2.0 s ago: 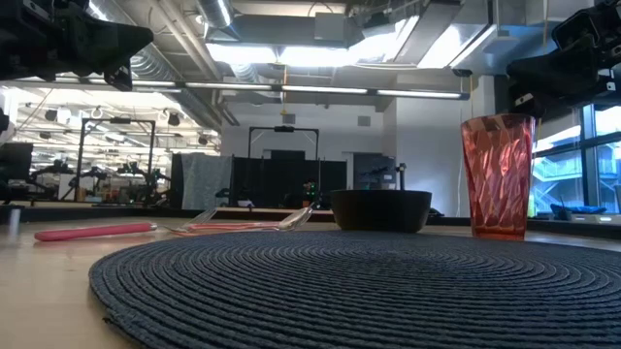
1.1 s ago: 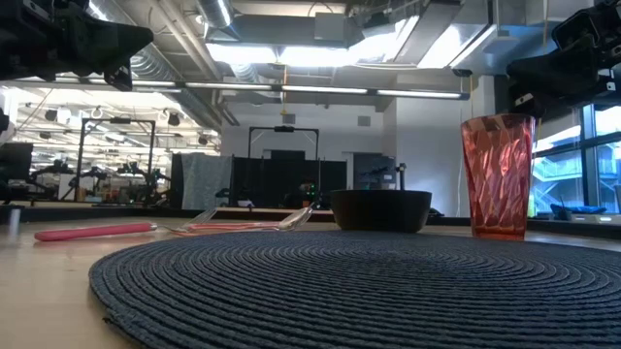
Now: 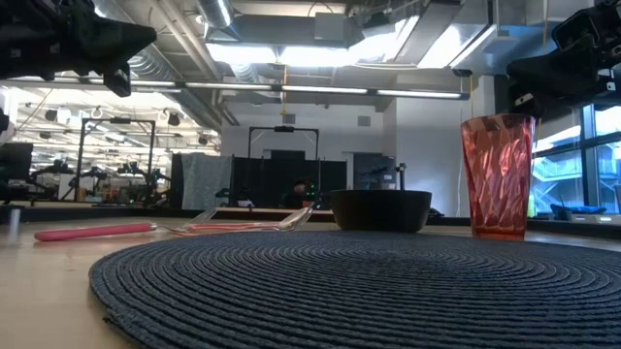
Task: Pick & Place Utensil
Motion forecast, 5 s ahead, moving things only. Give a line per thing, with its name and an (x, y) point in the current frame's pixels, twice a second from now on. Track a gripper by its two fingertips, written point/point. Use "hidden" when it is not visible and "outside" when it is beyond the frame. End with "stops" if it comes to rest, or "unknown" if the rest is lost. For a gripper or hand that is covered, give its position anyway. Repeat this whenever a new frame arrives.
black bowl: (380, 210) (380, 210) (380, 210) (380, 210) (380, 210) (380, 210) (380, 210) (380, 210) (380, 210) (379, 210) (379, 186)
robot's left gripper: (155, 34)/(155, 34) (155, 34)/(155, 34) (157, 36)/(157, 36) (169, 58)/(169, 58) (250, 38)/(250, 38) (361, 124)/(362, 124) (373, 163)/(376, 162) (379, 186)/(380, 186) (377, 206)/(379, 208) (378, 207)/(379, 208) (383, 180)/(383, 180)

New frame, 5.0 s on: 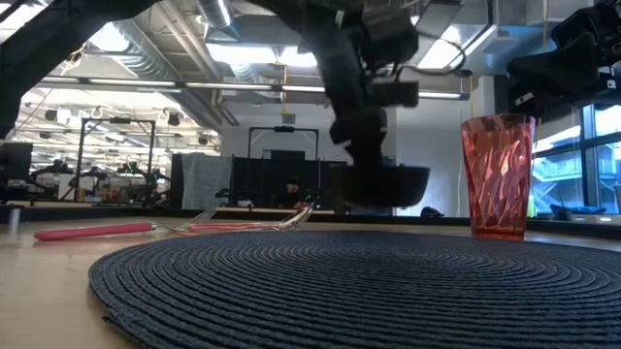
black bowl: (379, 186) (396, 117) (413, 58) (415, 146) (419, 191) (412, 201) (408, 208) stops
robot's left gripper: (383, 180)/(383, 180) (376, 93)/(376, 93) (376, 27)/(376, 27) (367, 137)/(366, 137) (361, 173)/(361, 173) (364, 182)/(359, 180) (350, 106)/(331, 94) outside outside (249, 42)/(249, 42) (250, 38)/(250, 38)

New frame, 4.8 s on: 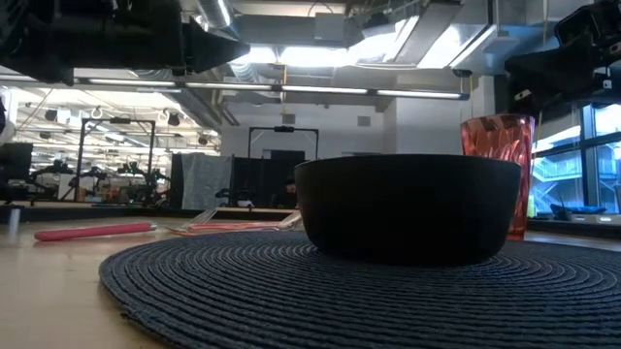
robot's left gripper: (250, 48)/(250, 48) (220, 31)/(220, 31) (191, 41)/(191, 41) (156, 28)/(156, 28) (187, 58)/(187, 58) (187, 43)/(187, 43) (175, 36)/(174, 36) (176, 44)/(176, 44) (177, 52)/(177, 52) (178, 54)/(178, 54) (179, 59)/(179, 59)
robot's right gripper: (514, 74)/(511, 76) (526, 46)/(522, 49) (527, 47)/(523, 49) (527, 46)/(523, 48) (527, 46)/(523, 48) (527, 45)/(524, 47) (536, 40)/(531, 42) outside outside (533, 83)/(498, 90) (536, 96)/(507, 98)

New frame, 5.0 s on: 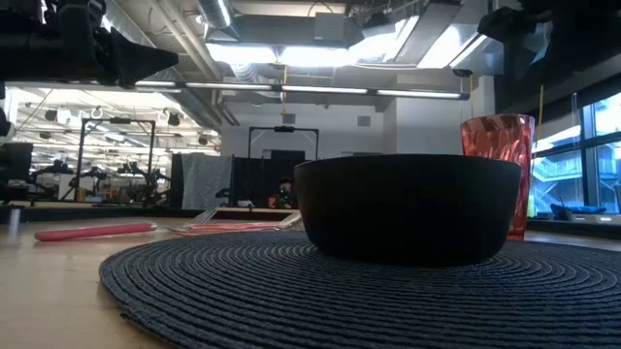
red translucent cup: (498, 175) (498, 175) (498, 175) (497, 175) (490, 166) (483, 142) (499, 146) (512, 151) (509, 160) stops
robot's left gripper: (179, 59)/(179, 59) (179, 60)/(179, 60) (179, 62)/(179, 62) (180, 64)/(180, 64) (180, 64)/(180, 64) (180, 64)/(180, 64) (180, 64)/(180, 64) (180, 68)/(180, 68) stops
robot's right gripper: (536, 96)/(507, 98) (522, 109)/(500, 110) (521, 138)/(499, 136) (520, 153)/(501, 150) (511, 152)/(508, 151) (504, 99)/(503, 100) (555, 112)/(552, 113) (545, 117)/(542, 118) (544, 126)/(535, 127) (554, 98)/(527, 104) outside

